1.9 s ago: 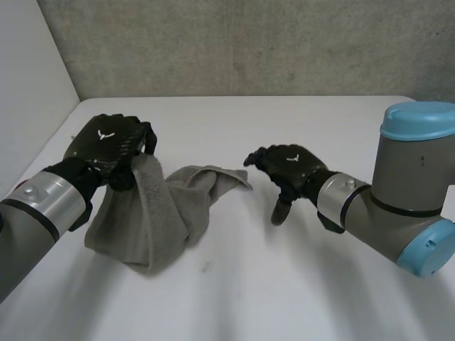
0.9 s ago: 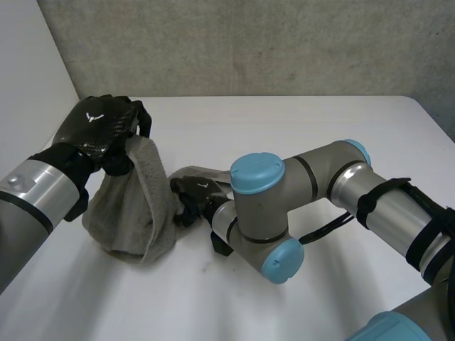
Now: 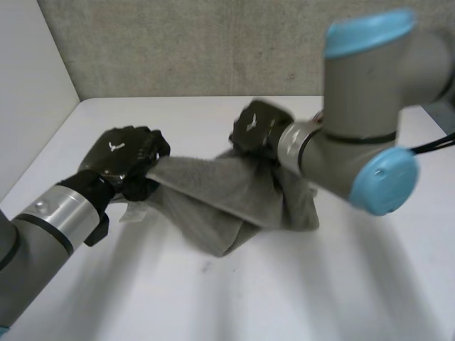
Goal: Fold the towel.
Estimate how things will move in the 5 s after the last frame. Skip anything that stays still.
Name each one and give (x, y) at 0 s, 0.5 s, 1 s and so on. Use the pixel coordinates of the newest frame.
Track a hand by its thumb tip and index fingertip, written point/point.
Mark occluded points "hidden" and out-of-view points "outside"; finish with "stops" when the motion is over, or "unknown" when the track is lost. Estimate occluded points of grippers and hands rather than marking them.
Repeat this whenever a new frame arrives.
grey towel: (231, 198) (227, 204) (224, 208) (224, 208) (224, 208) (237, 192) (254, 172) (261, 160) (243, 144) (229, 154) (231, 169)
left robot hand: (150, 188)/(164, 162) (146, 193)/(159, 169) (143, 196)/(156, 173) (141, 197)/(154, 174) (141, 198)/(154, 175) (124, 175)/(137, 152) (103, 147)/(116, 123) (103, 114)/(116, 91) (119, 97)/(129, 79) (116, 154)/(125, 138) (109, 186)/(116, 169)
right robot hand: (243, 155)/(233, 142) (293, 170)/(270, 130) (327, 206)/(296, 154) (325, 244)/(300, 202) (310, 235)/(293, 205) (354, 185)/(338, 160) (413, 124)/(397, 104) (418, 84)/(400, 65) (358, 98)/(339, 79) (330, 185)/(312, 166) (335, 214)/(319, 192)

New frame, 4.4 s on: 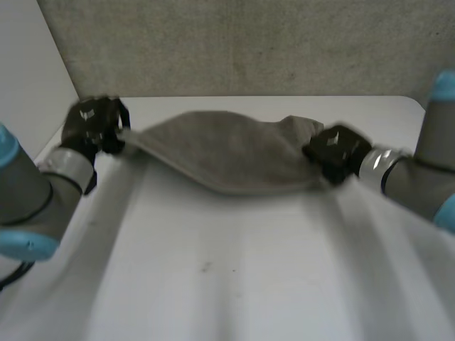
grey towel: (229, 151) (231, 168) (233, 173) (233, 166) (234, 171) (240, 169) (251, 188) (258, 216) (255, 204) (255, 195) (253, 195)
left robot hand: (118, 146)/(127, 131) (109, 185)/(117, 169) (108, 188)/(115, 171) (107, 188)/(114, 170) (105, 188)/(112, 172) (100, 190)/(109, 172) (97, 221)/(113, 198) (112, 237)/(133, 215) (138, 192)/(149, 176) (143, 180)/(152, 165) (140, 189)/(154, 148)
right robot hand: (328, 178)/(310, 159) (335, 211)/(319, 193) (337, 226)/(318, 189) (353, 201)/(336, 180) (352, 210)/(337, 190) (382, 195)/(365, 175) (428, 192)/(407, 175) (423, 203)/(402, 189) (377, 173)/(361, 159) (365, 155)/(354, 143) (362, 153)/(348, 130)

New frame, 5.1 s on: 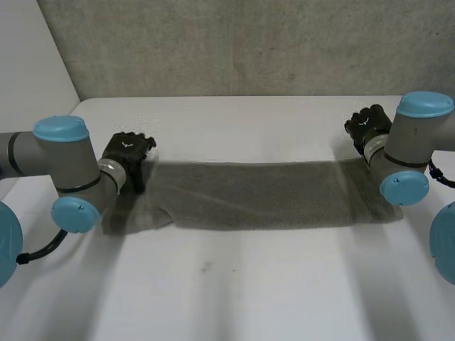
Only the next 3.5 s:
grey towel: (253, 195) (253, 195) (251, 195) (253, 197) (259, 200) (263, 202) (256, 204) (241, 206)
left robot hand: (140, 191)/(155, 144) (123, 196)/(144, 136) (135, 219)/(156, 156) (140, 230)/(162, 165) (141, 233)/(163, 167) (142, 234)/(165, 169) (144, 235)/(169, 169) (147, 211)/(164, 140)
right robot hand: (361, 153)/(346, 127) (394, 166)/(372, 114) (393, 196)/(376, 167) (352, 213)/(334, 188) (283, 221)/(262, 187) (260, 225)/(232, 182) (319, 207)/(289, 167) (259, 221)/(228, 180)

